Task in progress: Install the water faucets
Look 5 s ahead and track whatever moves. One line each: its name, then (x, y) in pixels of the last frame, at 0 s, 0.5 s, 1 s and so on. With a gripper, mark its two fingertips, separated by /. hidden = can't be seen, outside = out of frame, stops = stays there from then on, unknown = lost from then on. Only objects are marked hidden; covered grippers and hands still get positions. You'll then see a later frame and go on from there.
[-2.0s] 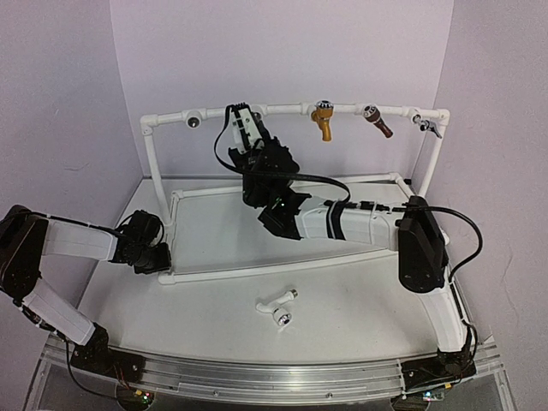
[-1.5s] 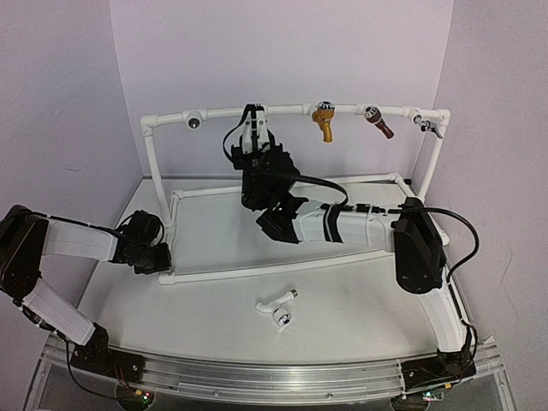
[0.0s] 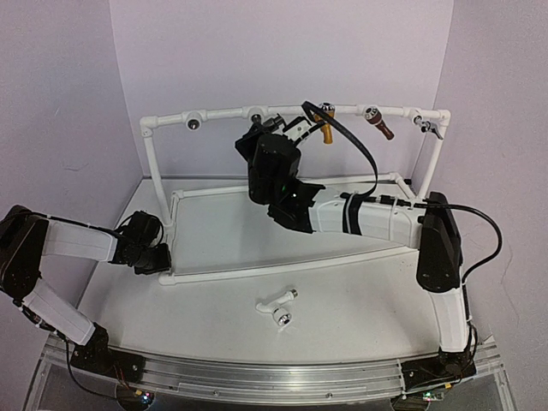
robot's right gripper: (253, 124)/(259, 130) (255, 123)/(257, 130) (254, 123)/(255, 130) (255, 115)/(260, 144) (264, 117)/(272, 148) (274, 155)/(297, 179) (267, 218)/(290, 179) (258, 189)/(249, 151) (254, 149)/(246, 117) (253, 141)/(248, 118) (251, 139)/(249, 124)

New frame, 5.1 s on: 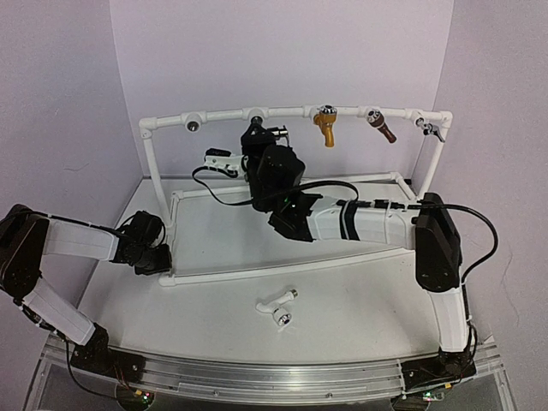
dark metal lever faucet: (269, 134) (268, 134) (268, 134) (265, 139) (266, 142) (266, 146) (261, 147) (259, 146) hidden hidden hidden
robot's right gripper: (251, 137)/(249, 123) (251, 130)/(250, 123) (250, 129)/(251, 121) (249, 123)/(257, 119) (264, 124)/(272, 127) (270, 128)/(276, 134) (255, 128)/(282, 148) (252, 115)/(292, 114) (226, 136)/(261, 120) (244, 144)/(268, 134) (249, 141)/(259, 140)

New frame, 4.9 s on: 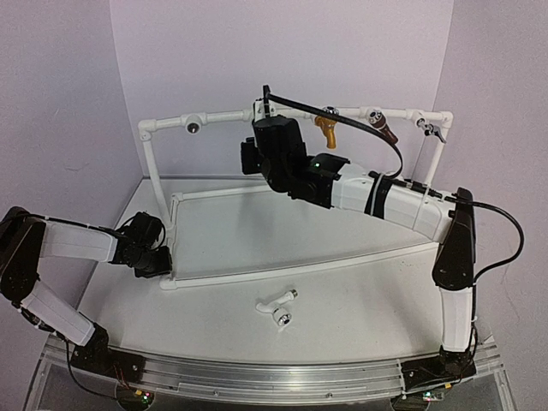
dark metal lever faucet: hidden (256, 145) (249, 139) (250, 139) (251, 139) (251, 139) (251, 138) (251, 136) (253, 131) (266, 128) (270, 128)
robot's right gripper: (249, 141)/(259, 140) (245, 136)/(253, 142) (251, 122)/(259, 142) (250, 150)/(280, 158) (252, 197)/(274, 157) (248, 162)/(261, 121) (239, 152)/(243, 120) (240, 136)/(244, 122) (239, 124)/(249, 116) (259, 113)/(269, 118) (260, 111)/(267, 119)

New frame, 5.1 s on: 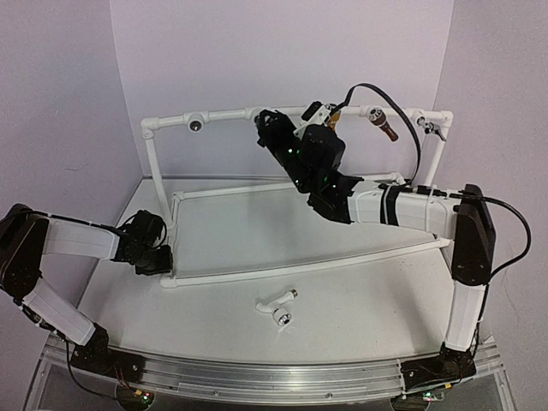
dark metal lever faucet: (271, 128) (271, 128) (271, 128) (271, 128) (270, 129) (269, 134) (267, 139) (262, 144) (256, 144) (252, 141) (253, 140)
robot's right gripper: (259, 111)/(267, 121) (246, 147)/(281, 152) (251, 198)/(267, 154) (254, 167)/(247, 135) (257, 142)/(251, 119) (252, 129)/(252, 122) (252, 127)/(256, 120) (257, 123)/(265, 123) (263, 124)/(268, 129) (257, 130)/(285, 142) (252, 176)/(285, 147)

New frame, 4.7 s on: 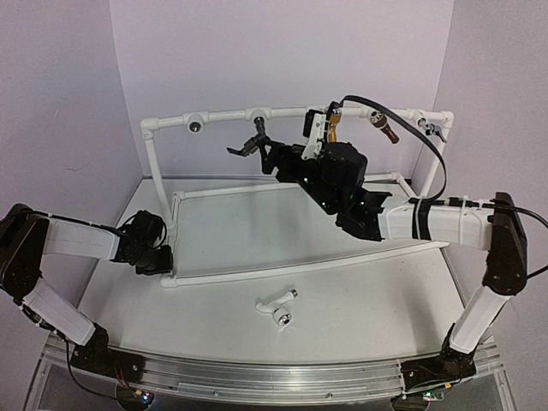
dark metal lever faucet: (253, 140) (253, 140) (253, 140) (253, 140) (251, 136) (254, 129) (264, 128) (270, 130) stops
robot's right gripper: (257, 142)/(290, 145) (258, 191)/(276, 149) (262, 177)/(256, 140) (252, 158)/(247, 128) (251, 139)/(251, 124) (251, 130)/(258, 123) (254, 127)/(265, 126) (257, 126)/(265, 132) (260, 125)/(263, 133) (257, 138)/(282, 158) (233, 186)/(268, 155)

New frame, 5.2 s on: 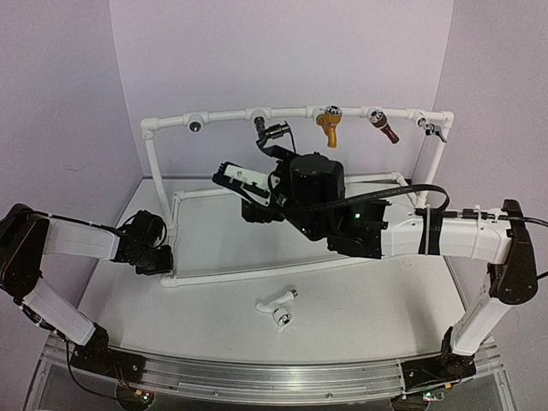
dark metal lever faucet: (271, 131) (271, 131) (271, 131) (270, 134) (266, 139) (256, 143) (252, 139) (249, 137) stops
robot's right gripper: (244, 191)/(261, 147) (253, 157)/(248, 131) (259, 142)/(253, 122) (256, 130)/(255, 122) (254, 127)/(258, 120) (256, 125)/(265, 127) (258, 125)/(261, 132) (257, 120)/(279, 132) (239, 166)/(260, 131) (241, 150)/(236, 121) (251, 134)/(249, 115)

